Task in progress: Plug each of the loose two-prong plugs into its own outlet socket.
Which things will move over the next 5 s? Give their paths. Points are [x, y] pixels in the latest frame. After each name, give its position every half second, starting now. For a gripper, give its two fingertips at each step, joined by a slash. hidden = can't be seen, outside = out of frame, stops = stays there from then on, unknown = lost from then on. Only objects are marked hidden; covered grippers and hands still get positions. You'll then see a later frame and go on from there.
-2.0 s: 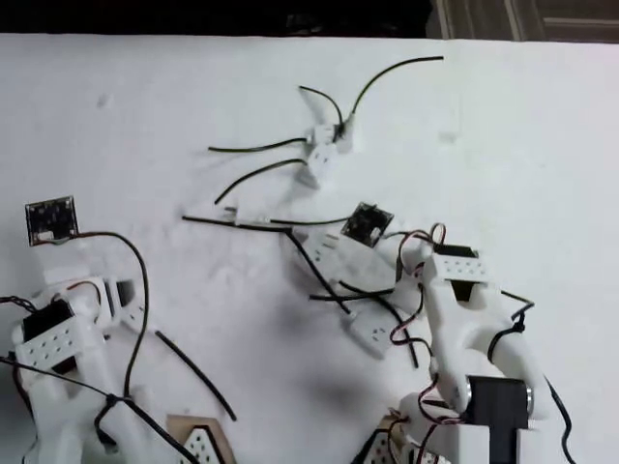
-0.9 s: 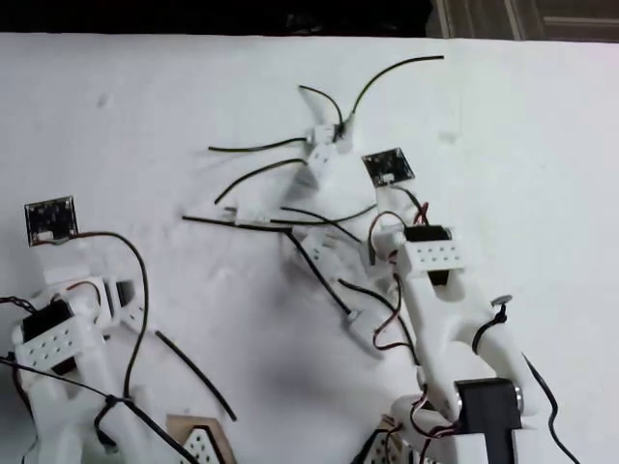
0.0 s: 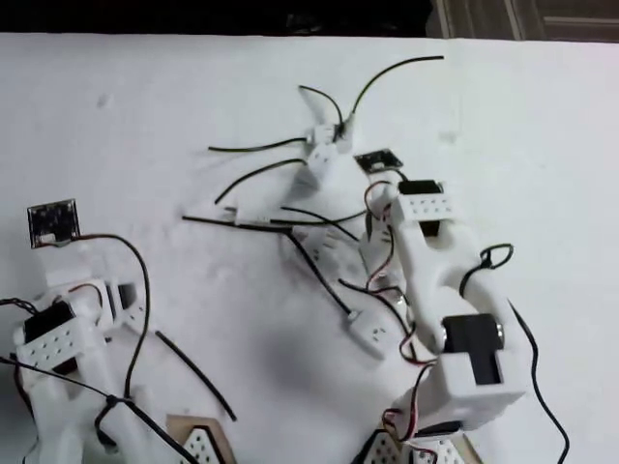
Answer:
white plug with curved cord: [377, 255] [377, 254] [383, 246] [362, 246] [322, 255] [297, 274] [279, 300] [279, 314] [317, 286] [354, 269] [362, 266]
left gripper: [119, 296]/[134, 292] [119, 296]/[134, 292] [124, 291]/[140, 288] [134, 268]/[150, 267] [139, 234]/[153, 234] [168, 225]/[182, 227] [214, 240]/[234, 250] [221, 256]/[263, 277] [173, 239]/[228, 248] [151, 238]/[209, 247] [113, 273]/[178, 270]
right gripper: [368, 268]/[396, 254] [368, 265]/[389, 251] [371, 255]/[391, 243] [347, 250]/[367, 241] [306, 251]/[325, 245] [278, 267]/[295, 260] [255, 291]/[272, 282] [253, 307]/[271, 294] [294, 268]/[310, 261] [338, 256]/[354, 251] [346, 253]/[363, 250]

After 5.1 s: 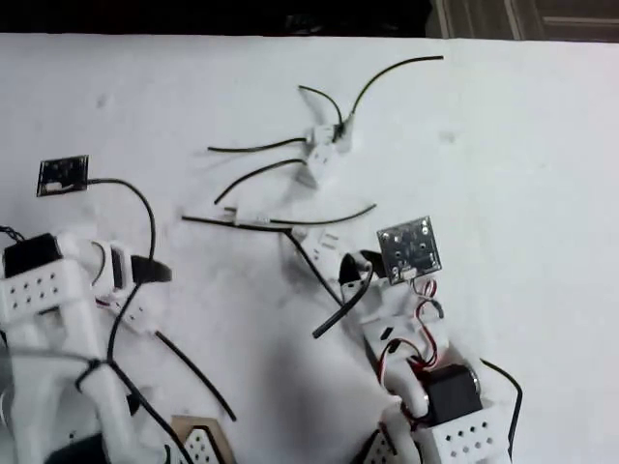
white socket with straight cord: [132, 313] [129, 312] [123, 307] [143, 300] [143, 308] [143, 308] [143, 299] [152, 256] [181, 237] [216, 285] [229, 300]
left gripper: [104, 281]/[171, 276] [115, 306]/[172, 298] [117, 298]/[143, 295] [145, 268]/[171, 268] [137, 261]/[181, 262] [116, 294]/[182, 295] [130, 309]/[181, 309] [146, 259]/[172, 267] [175, 238]/[198, 257] [200, 279]/[224, 301] [191, 266]/[215, 289]

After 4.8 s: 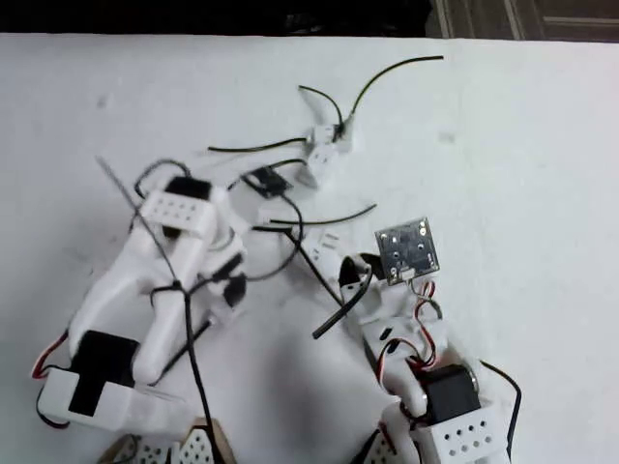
white plug with curved cord: [361, 269] [361, 269] [308, 293] [264, 289] [245, 286] [239, 284] [242, 284] [241, 287] [246, 278] [285, 218] [353, 137]
white socket with straight cord: [228, 300] [230, 300] [230, 300] [230, 300] [230, 300] [230, 300] [233, 300] [233, 300] [237, 290] [269, 228] [332, 144]
left gripper: [211, 282]/[234, 305] [161, 242]/[187, 265] [137, 288]/[158, 292] [133, 302]/[151, 302] [133, 304]/[151, 304] stops
right gripper: [345, 256]/[362, 253] [345, 256]/[362, 253] [290, 283]/[305, 275] [251, 295]/[265, 282] [235, 298]/[250, 282] [232, 296]/[246, 281] [233, 296]/[248, 280] [233, 298]/[248, 283] [238, 289]/[253, 274] [275, 229]/[292, 214] [338, 146]/[361, 136]

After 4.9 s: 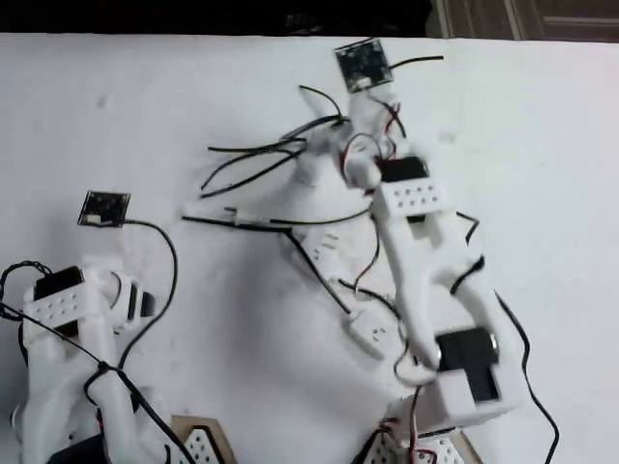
white plug with curved cord: [352, 132] [354, 157] [358, 170] [363, 167] stops
white socket with straight cord: [331, 138] [336, 169] [343, 186] [351, 181] stops
white plug with straight cord: [314, 237] [314, 237] [314, 237] [314, 237] [314, 237] [313, 236] [311, 236] [310, 237] [315, 233] [307, 271] [292, 305]
white socket with curved cord: [318, 258] [318, 258] [319, 259] [321, 261] [329, 267] [337, 274] stops
right gripper: [339, 141]/[360, 131] [335, 168]/[367, 153] [325, 201]/[362, 183] [310, 245]/[339, 224] [295, 256]/[324, 231] [291, 259]/[319, 231] [299, 256]/[320, 230] [303, 250]/[317, 230] [307, 243]/[322, 225] [297, 280]/[312, 263] [283, 313]/[298, 297]

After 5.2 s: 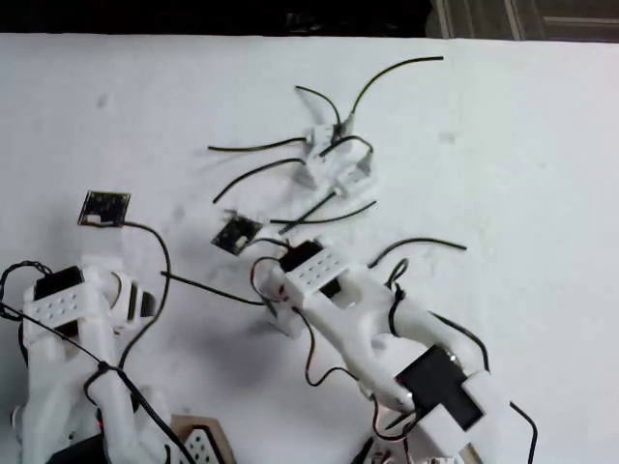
white plug with straight cord: [287, 309] [286, 306] [284, 303] [282, 298] [281, 294] [282, 302] [283, 299] [286, 277] [296, 272] [294, 288] [288, 308]
left gripper: [136, 306]/[154, 307] [136, 306]/[154, 307] [136, 306]/[154, 307] [136, 306]/[154, 307] [136, 306]/[154, 307] [136, 306]/[154, 307] [136, 306]/[153, 307] [134, 301]/[151, 302] [151, 257]/[167, 257] [190, 253]/[215, 264] [233, 262]/[270, 287]
right gripper: [280, 318]/[294, 302] [278, 315]/[293, 298] [277, 311]/[291, 295] [275, 307]/[290, 291] [274, 305]/[289, 289] [276, 312]/[290, 295] [276, 309]/[291, 292] [274, 286]/[290, 271] [281, 267]/[299, 258] [277, 280]/[294, 271] [269, 300]/[286, 290]

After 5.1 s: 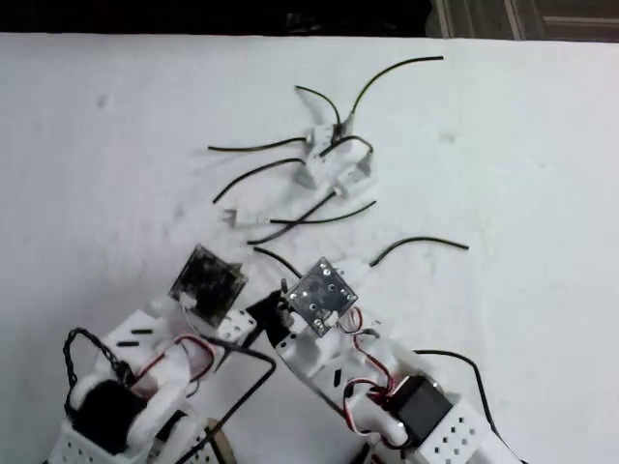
white plug with straight cord: [286, 312] [305, 301] [380, 249] [442, 228] [464, 225] [464, 225] [465, 225] [463, 225] [453, 224] stops
white socket with curved cord: [343, 276] [343, 276] [343, 276] [343, 276] [343, 276] [343, 274] [332, 241] [301, 218] [256, 263] [247, 272] [247, 272]
left gripper: [242, 264]/[280, 292] [238, 267]/[280, 296] [207, 252]/[256, 277] [250, 246]/[272, 268] [310, 263]/[332, 285] [332, 261]/[350, 286] [317, 240]/[330, 264] [265, 216]/[283, 241] [192, 223]/[221, 258] [201, 242]/[232, 279] [230, 265]/[262, 301]
right gripper: [268, 304]/[284, 294] [286, 296]/[303, 286] [364, 232]/[381, 229] [429, 211]/[445, 213] [456, 206]/[470, 209] [456, 206]/[470, 209] [456, 206]/[471, 209] [454, 206]/[469, 209] [444, 205]/[459, 207] stops

